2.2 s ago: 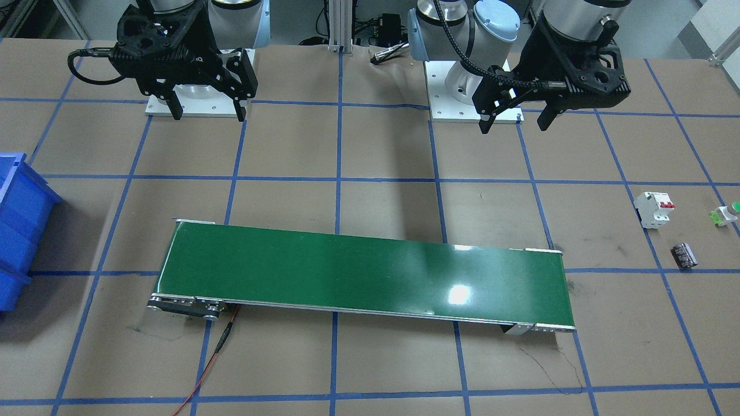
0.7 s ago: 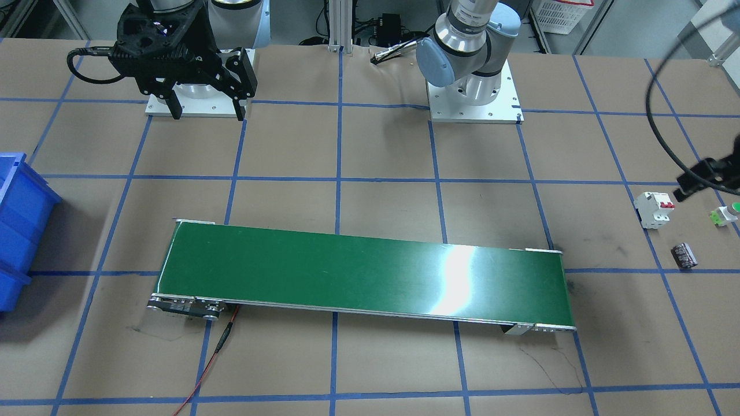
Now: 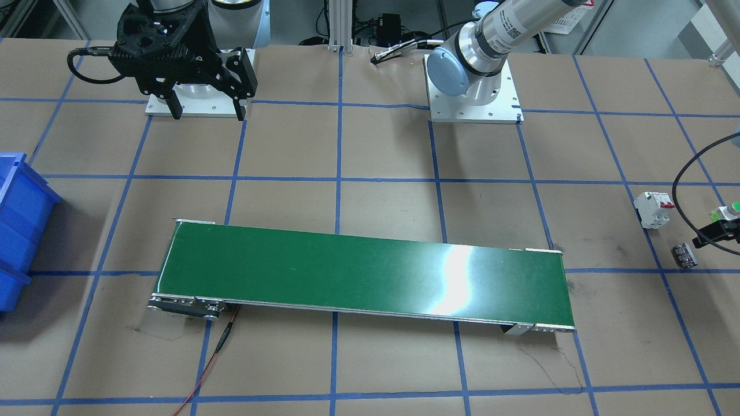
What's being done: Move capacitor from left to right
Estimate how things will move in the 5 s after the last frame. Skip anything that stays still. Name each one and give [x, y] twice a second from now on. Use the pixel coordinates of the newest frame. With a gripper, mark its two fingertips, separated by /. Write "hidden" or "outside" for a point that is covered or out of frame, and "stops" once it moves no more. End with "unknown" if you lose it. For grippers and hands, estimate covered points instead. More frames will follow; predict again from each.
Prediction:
black cylindrical capacitor: [684, 255] [684, 255] [684, 255] [684, 255] [684, 255] [674, 257] [657, 260] [618, 266] [562, 275] [529, 280] [521, 283]
robot's left gripper: [734, 240]/[695, 245] [718, 254]/[682, 256] [707, 261]/[673, 263] [698, 264]/[673, 265] [688, 260]/[675, 260] [686, 251]/[674, 251] [692, 252]/[678, 252] [619, 279]/[603, 278] [552, 289]/[536, 288] [535, 291]/[519, 290] [531, 292]/[515, 290]

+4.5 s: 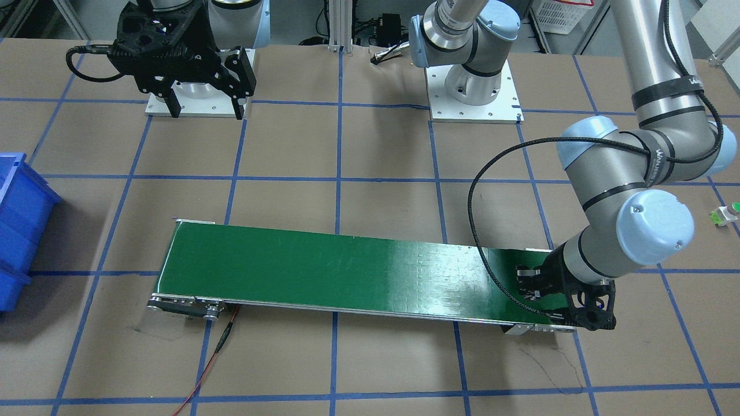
black cylindrical capacitor: [527, 281] [520, 283] [506, 284] [486, 284] [466, 283] [445, 282] [424, 281] [403, 279] [382, 277] [360, 275] [339, 273]
robot's left gripper: [535, 291]/[519, 290] [530, 292]/[514, 290] [518, 294]/[488, 291] [539, 269]/[493, 266] [528, 191]/[477, 190] [538, 155]/[483, 154] [541, 152]/[485, 151] [535, 151]/[479, 149] stops
robot's right gripper: [240, 118]/[181, 116] [239, 119]/[181, 117] [241, 127]/[184, 125] [245, 178]/[193, 177] [238, 233]/[188, 236] [241, 250]/[194, 253] [245, 254]/[202, 260] [246, 250]/[204, 257] [244, 249]/[202, 257] [244, 250]/[202, 258] [240, 255]/[198, 261]

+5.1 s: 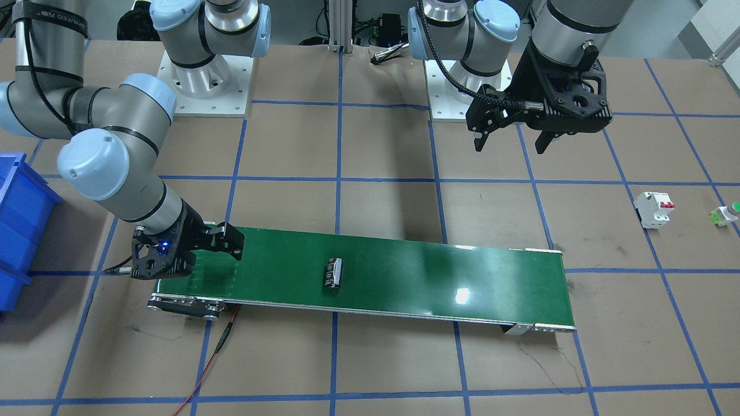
black cylindrical capacitor: [333, 273] [312, 271] [292, 270] [271, 269] [252, 267] [234, 266] [205, 264] [161, 264] hidden hidden hidden
robot's right gripper: [240, 256]/[198, 261] [248, 256]/[206, 257] [257, 257]/[215, 256] [264, 259]/[222, 258] [264, 260]/[222, 258] [251, 258]/[211, 255] [219, 260]/[201, 259] [142, 256]/[124, 256] [20, 230]/outside outside outside

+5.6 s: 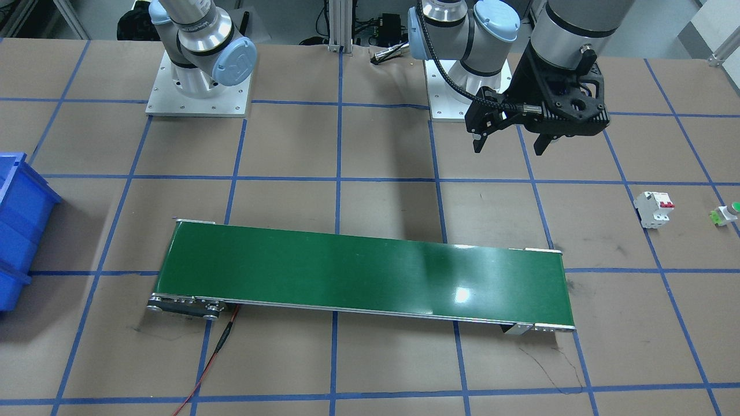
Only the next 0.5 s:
robot's right gripper: outside [50, 166]/outside

